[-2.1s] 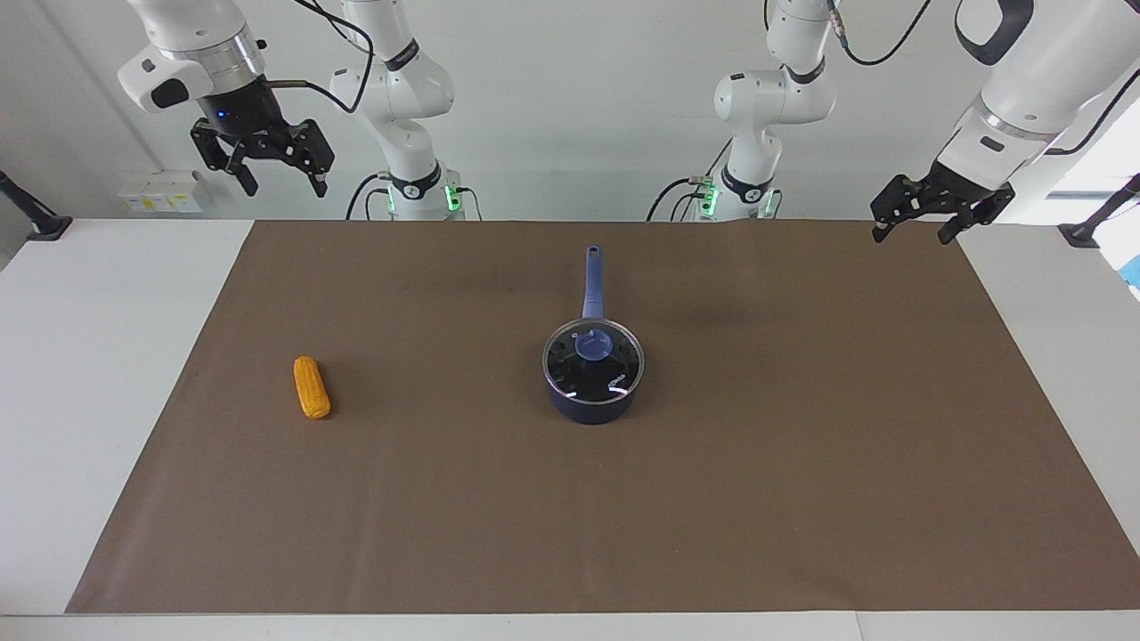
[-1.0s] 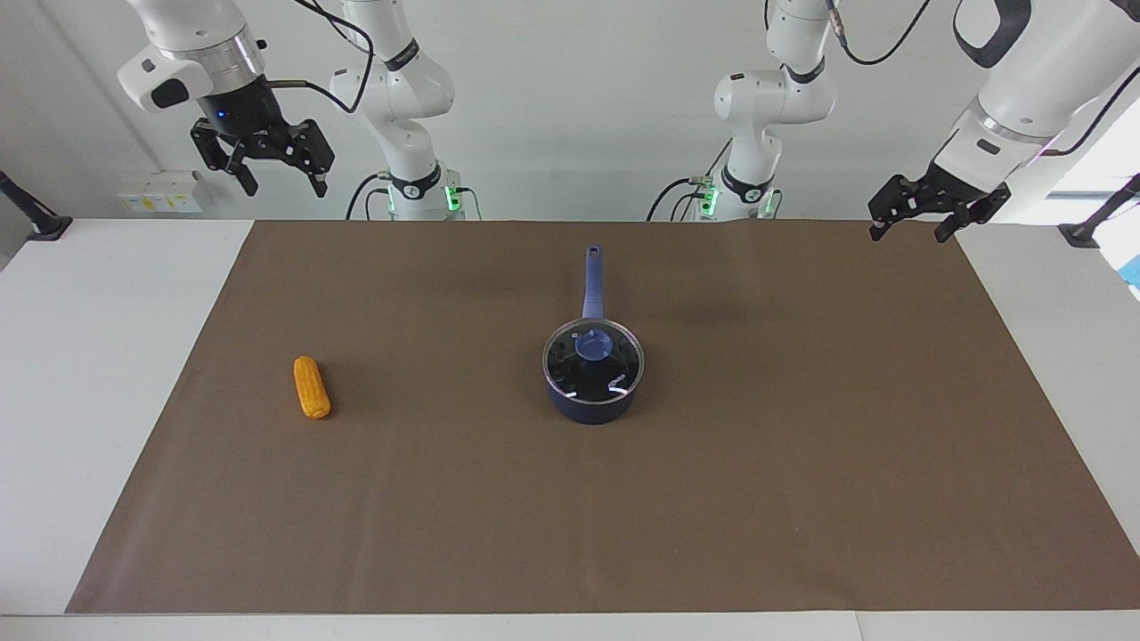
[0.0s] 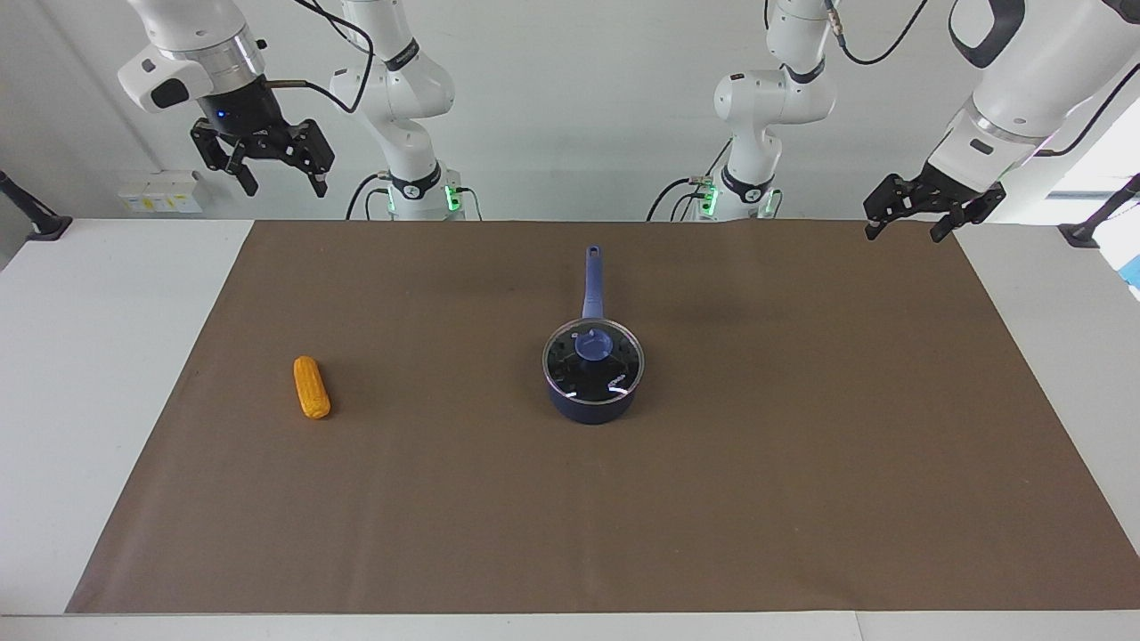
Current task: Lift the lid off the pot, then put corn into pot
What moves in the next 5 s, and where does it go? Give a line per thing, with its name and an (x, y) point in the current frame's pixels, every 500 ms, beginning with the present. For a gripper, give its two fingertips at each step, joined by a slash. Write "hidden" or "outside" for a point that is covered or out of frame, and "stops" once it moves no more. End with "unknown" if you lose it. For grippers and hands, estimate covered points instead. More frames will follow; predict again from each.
robot's left gripper: (871, 234)/(932, 236) (820, 247)/(881, 250) (769, 272)/(828, 274) (734, 289)/(791, 291) (682, 310)/(736, 309) (630, 326)/(682, 323) (602, 339)/(653, 334) (581, 341)/(632, 334) (573, 348)/(622, 339) stops
robot's right gripper: (255, 191)/(320, 193) (255, 191)/(320, 193) (234, 196)/(299, 199) (231, 200)/(296, 203) (232, 200)/(297, 203) (243, 210)/(307, 212) (279, 301)/(338, 294) (273, 383)/(326, 363) (283, 405)/(332, 382) (287, 406)/(331, 385) (302, 402)/(322, 393)

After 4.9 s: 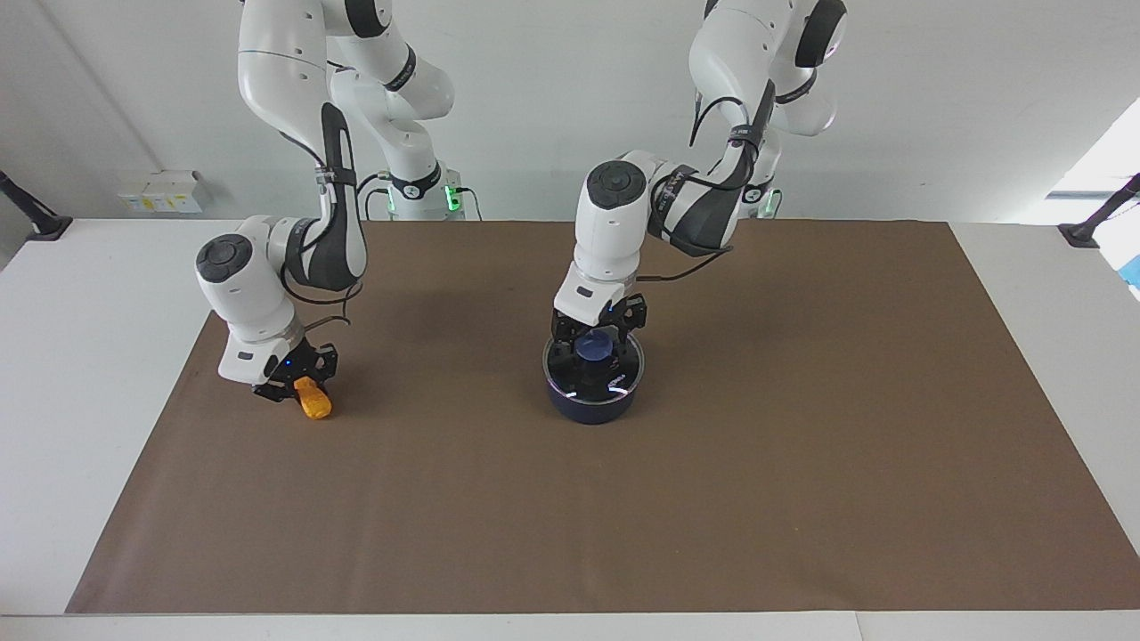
yellow corn cob: (310, 392) (310, 392) (314, 367) (322, 342) (386, 319) (486, 318) (561, 353) (586, 365) (594, 371) stops
glass lid with blue knob: (593, 360) (593, 360) (592, 363) (599, 359) (680, 355) (757, 364) (825, 365) (851, 364) (866, 363) stops
robot's left gripper: (572, 350)/(619, 341) (575, 352)/(609, 345) (572, 352)/(606, 347) (588, 342)/(623, 335) (671, 336)/(708, 329) (746, 351)/(784, 345) (815, 354)/(851, 350) (845, 352)/(879, 349) (860, 352)/(892, 349) stops
robot's right gripper: (301, 403)/(322, 392) (304, 400)/(326, 393) (310, 369)/(333, 365) (321, 328)/(345, 325) (377, 320)/(401, 318) (487, 321)/(510, 321) (549, 355)/(572, 354) (582, 368)/(604, 367) (586, 378)/(607, 377) (587, 381)/(607, 380) (579, 380)/(617, 377)

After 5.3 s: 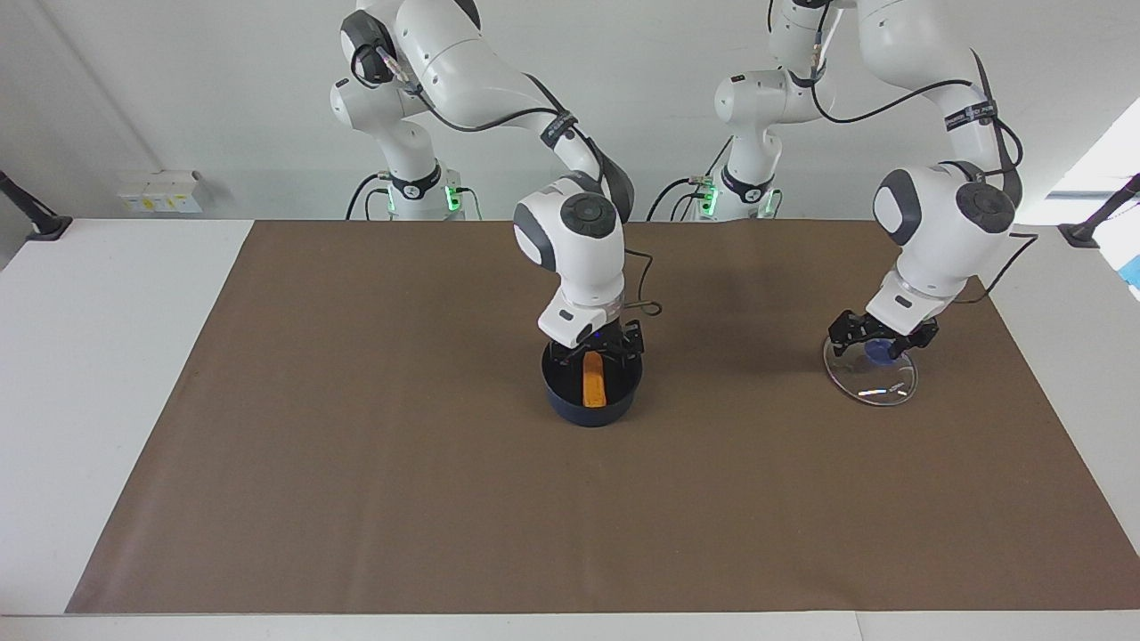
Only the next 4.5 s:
robot's left gripper: (840, 353)/(891, 356) (801, 345)/(855, 349) (819, 312)/(877, 314) (847, 277)/(906, 279) (865, 236)/(927, 238) (870, 224)/(931, 226) (870, 223)/(931, 225) (874, 213)/(937, 216) stops
robot's right gripper: (572, 370)/(622, 365) (516, 327)/(573, 324) (423, 303)/(487, 302) (355, 245)/(423, 246) (292, 190)/(362, 197) (224, 169)/(293, 174) (238, 163)/(306, 167) (250, 168)/(317, 170) stops

